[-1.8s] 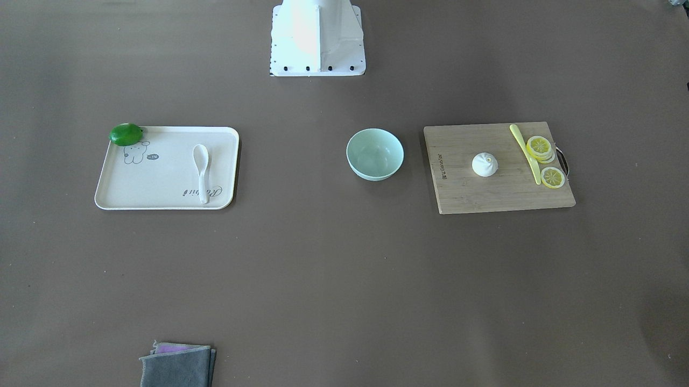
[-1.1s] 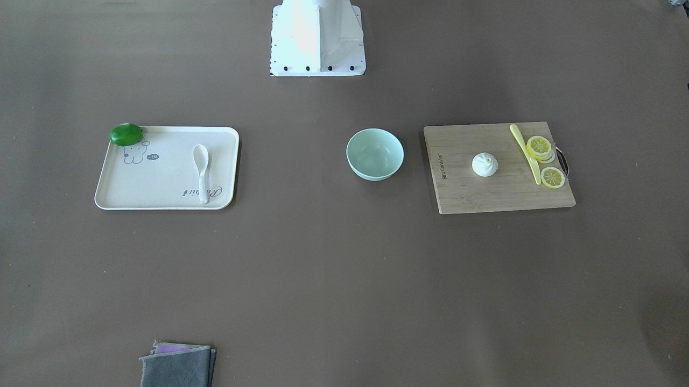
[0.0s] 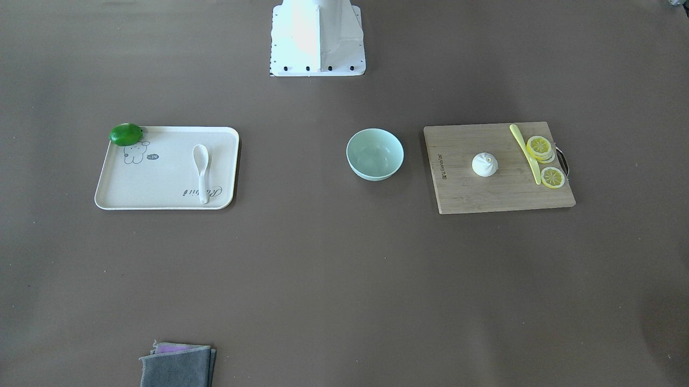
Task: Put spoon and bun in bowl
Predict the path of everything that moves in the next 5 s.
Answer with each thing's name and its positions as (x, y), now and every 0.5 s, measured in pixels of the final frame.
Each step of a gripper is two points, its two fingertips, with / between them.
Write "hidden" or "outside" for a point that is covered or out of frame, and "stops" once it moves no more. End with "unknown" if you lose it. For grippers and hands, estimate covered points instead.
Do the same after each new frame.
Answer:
white ceramic spoon: (201, 171) (201, 171) (201, 171) (201, 171) (201, 171) (201, 171) (202, 171) (231, 168) (263, 164) (325, 150) (348, 151)
robot's left gripper: outside outside outside/(666, 126) outside/(661, 127) stops
robot's right gripper: outside outside (45, 149)/outside (162, 159)/(119, 168) (207, 164)/(169, 170) (220, 175)/(189, 181) (219, 180)/(201, 183) (216, 180)/(213, 181) (268, 169)/(266, 169) (333, 152)/(330, 152) (364, 157)/(362, 157)

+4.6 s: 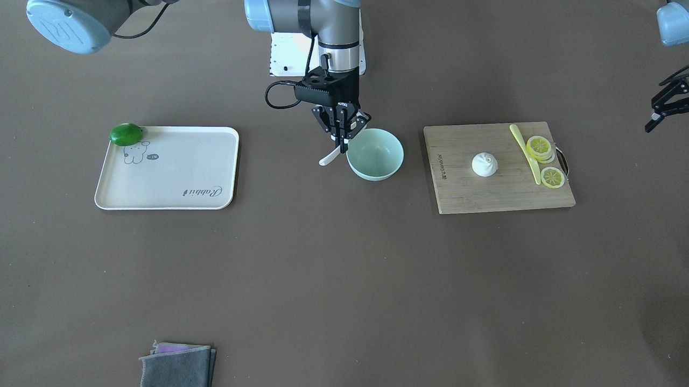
white ceramic spoon: (340, 146) (351, 153) (362, 159) (369, 163) stops
white steamed bun: (484, 164) (484, 164) (484, 164) (484, 164) (484, 164) (484, 164) (484, 164) (470, 161) (441, 155) (416, 155) (393, 157)
robot's left gripper: outside/(657, 129) outside/(656, 129) outside/(654, 129) (681, 153)/(636, 132) (593, 165)/(554, 148) (529, 171)/(493, 157) (510, 171)/(478, 161) (494, 168)/(484, 164) (456, 160)/(450, 157) (404, 150)/(400, 148) (396, 150)/(374, 139)
robot's right gripper: (344, 152)/(342, 151) (366, 160)/(364, 159) (372, 166)/(357, 161) (380, 157)/(343, 148) (305, 165)/(263, 159) (218, 167)/(169, 171) (176, 170)/(125, 178) (174, 170)/(124, 178) stops

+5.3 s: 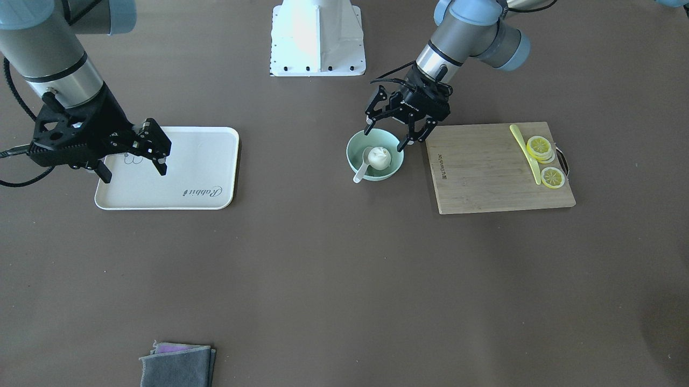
robot's left gripper: (410, 147)/(377, 130) (480, 159)/(446, 138) (606, 162)/(566, 141) outside outside outside outside outside outside stops
robot's right gripper: (139, 176)/(86, 184) (5, 164)/outside outside outside outside outside outside outside outside outside outside

